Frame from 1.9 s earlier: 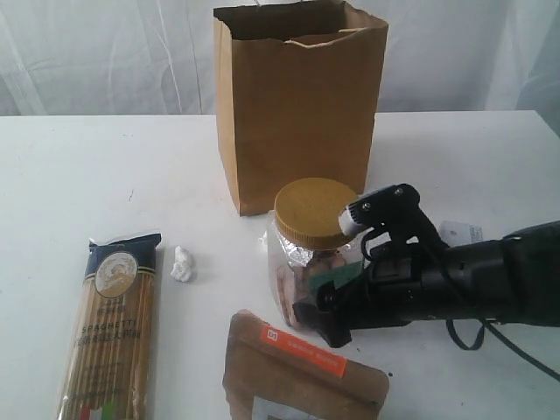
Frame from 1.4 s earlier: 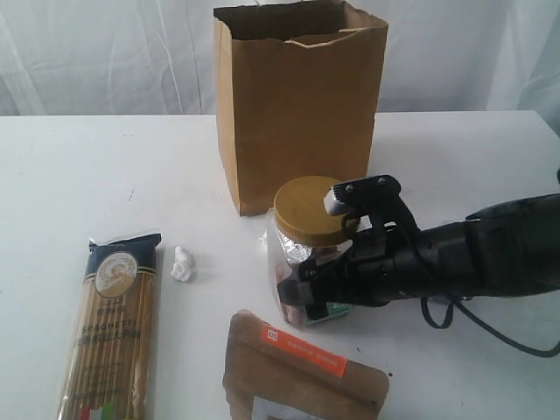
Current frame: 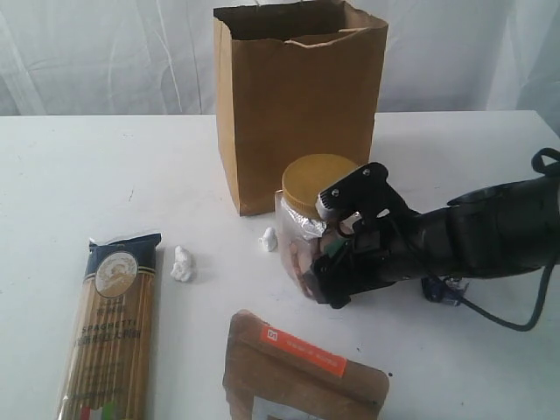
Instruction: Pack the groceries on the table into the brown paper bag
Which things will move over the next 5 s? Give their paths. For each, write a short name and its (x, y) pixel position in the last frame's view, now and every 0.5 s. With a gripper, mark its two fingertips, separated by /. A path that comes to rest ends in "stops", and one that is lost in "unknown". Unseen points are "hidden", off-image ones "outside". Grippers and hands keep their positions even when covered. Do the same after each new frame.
clear nut jar with yellow lid: (321, 228) (324, 228) (328, 228) (331, 228) (318, 230) (306, 232) (298, 236) (290, 233) (282, 225) (269, 218) (270, 189)
small white lump: (270, 239) (270, 239) (270, 239) (270, 239) (262, 239) (254, 239) (245, 243) (239, 245) (231, 249) (225, 253) hidden
robot's right gripper: (308, 283)/(356, 251) (319, 241)/(373, 214) (313, 226)/(367, 201) (311, 231)/(364, 206) (304, 222)/(360, 207) (290, 235)/(342, 215) (283, 236)/(334, 215) (274, 225)/(323, 200) (263, 235)/(310, 210) (261, 196)/(312, 171) (276, 145)/(330, 127)

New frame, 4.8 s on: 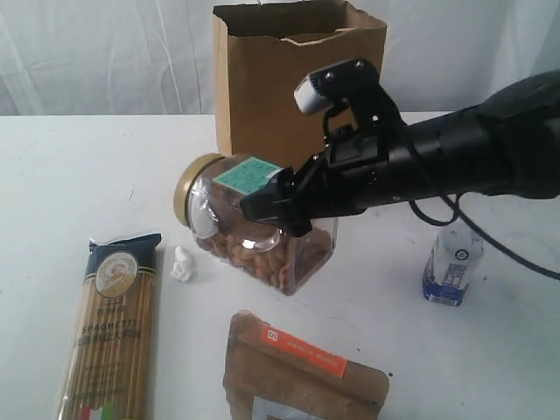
clear nut jar with yellow lid: (257, 220) (289, 142) (320, 63) (344, 0) (334, 0) (322, 0) (320, 2) (318, 14) hidden hidden hidden
robot's right gripper: (248, 205)/(299, 179) outside outside outside outside outside outside outside outside outside outside

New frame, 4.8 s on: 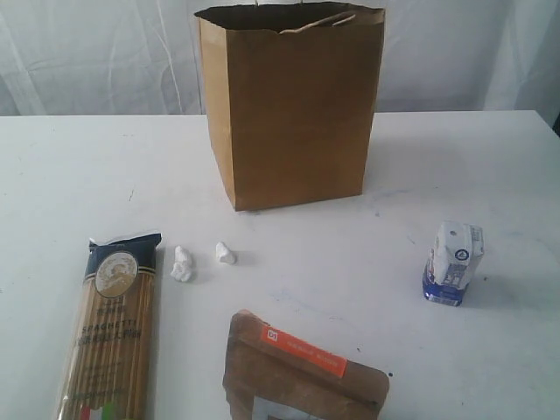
robot's right gripper: outside outside outside outside (376, 233)/(390, 200) (299, 345)/(330, 255) (330, 359)/(361, 268) outside/(449, 340) (384, 418)/(419, 331) (333, 403)/(357, 313) (307, 418)/(332, 338)

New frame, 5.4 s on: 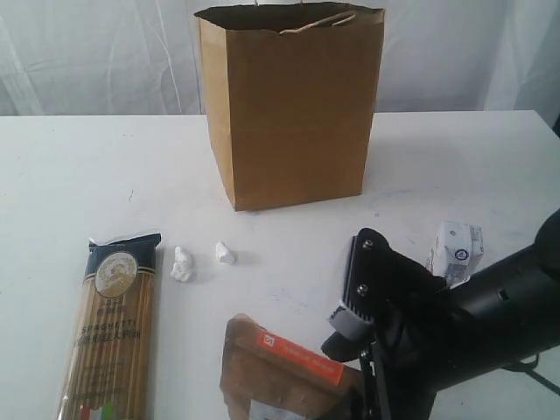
brown pouch with orange label: (296, 398) (291, 388) (287, 380) (315, 305) (388, 121) (415, 0) (391, 0) (367, 0) (351, 9) (343, 18) (340, 27)
robot's right gripper: outside/(324, 361) outside/(312, 377) (298, 406)/(314, 363) (284, 345)/(302, 313) (418, 92)/(441, 86) outside outside outside outside outside outside

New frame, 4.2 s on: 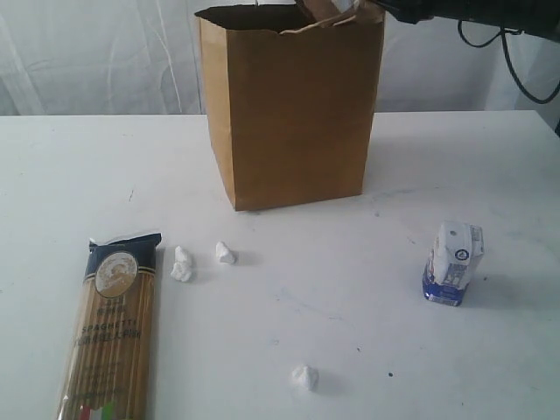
brown pouch with orange label: (345, 13) (342, 22) (339, 31) (336, 39) stops

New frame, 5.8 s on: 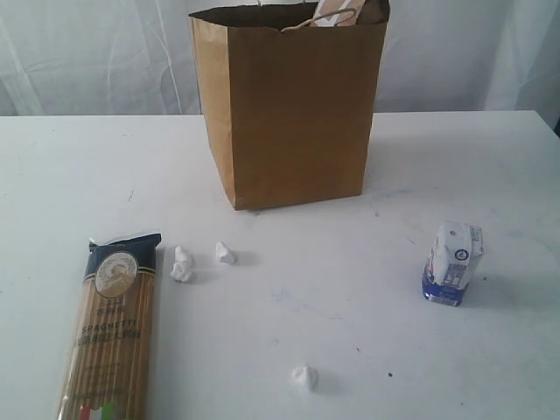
robot's left gripper: outside outside (126, 219)/(128, 223) (70, 169)/(73, 168) (12, 250)/(14, 253) (62, 337)/(66, 338) (28, 314)/(117, 332) (71, 293)/(159, 294) (71, 323)/(157, 318) (72, 312)/(157, 303) (75, 315)/(159, 307)

